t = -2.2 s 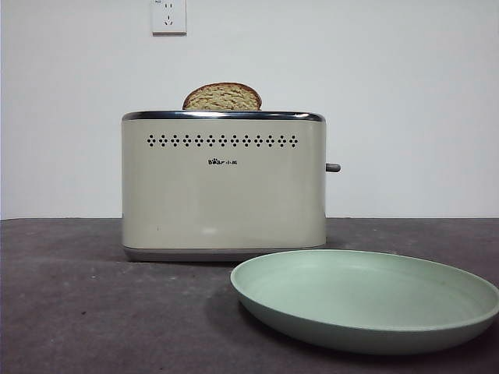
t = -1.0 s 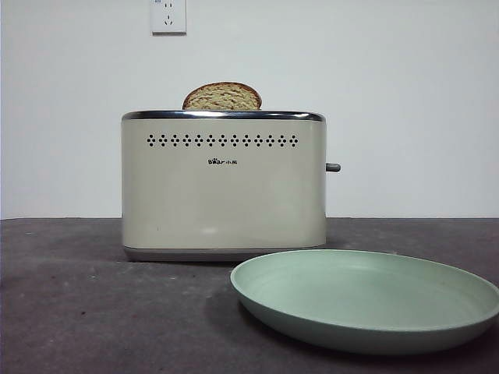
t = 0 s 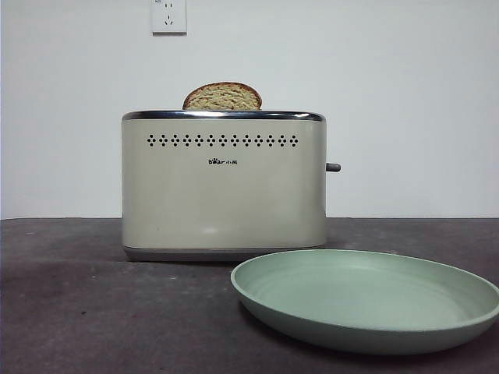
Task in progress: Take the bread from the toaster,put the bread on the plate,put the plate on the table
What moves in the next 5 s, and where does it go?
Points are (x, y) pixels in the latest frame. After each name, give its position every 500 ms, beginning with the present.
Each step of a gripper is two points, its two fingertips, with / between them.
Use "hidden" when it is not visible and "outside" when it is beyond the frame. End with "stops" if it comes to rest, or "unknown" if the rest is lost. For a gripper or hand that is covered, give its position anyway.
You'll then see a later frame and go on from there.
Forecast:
slice of bread: (223, 127) (223, 127) (223, 127) (223, 127) (223, 127) (223, 127) (223, 126) (222, 102) (213, 17) hidden hidden
left gripper: outside outside (25, 24)/(31, 0) (107, 20)/(122, 0) (159, 52)/(180, 30) (199, 86)/(223, 71) (218, 102)/(225, 101) (218, 91)/(224, 91) outside outside outside
right gripper: outside outside outside outside outside outside outside outside outside (481, 99)/(497, 119) (446, 167)/(490, 184)

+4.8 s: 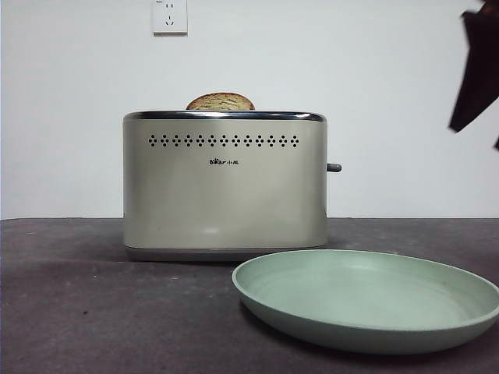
slice of bread: hidden (62, 6) (45, 0) (51, 0) hidden (150, 25) (223, 105) (249, 142) (249, 199) (238, 298) (239, 305)
light green plate: (366, 300) (366, 300) (366, 300) (361, 299) (328, 238) (251, 160) (239, 159) (241, 161) (242, 208) (232, 303) (233, 311)
left gripper: outside outside outside outside outside outside (214, 114)/(242, 53) (214, 74)/(243, 15) outside outside outside
right gripper: (453, 130)/(497, 149) (434, 229)/(479, 242) (432, 279)/(459, 282) (430, 281)/(436, 286) (401, 208)/(407, 212) (347, 143)/(353, 148) (339, 135)/(345, 140) (340, 140)/(346, 145) (338, 178)/(344, 183) (327, 273)/(334, 277) (325, 264)/(351, 273)

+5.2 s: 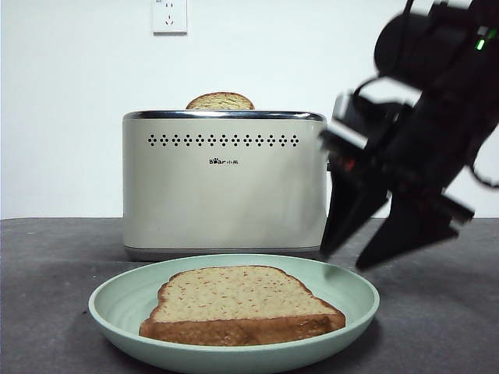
right gripper: (324, 256)/(359, 268) (338, 92)/(367, 115) outside outside outside outside outside outside outside outside outside

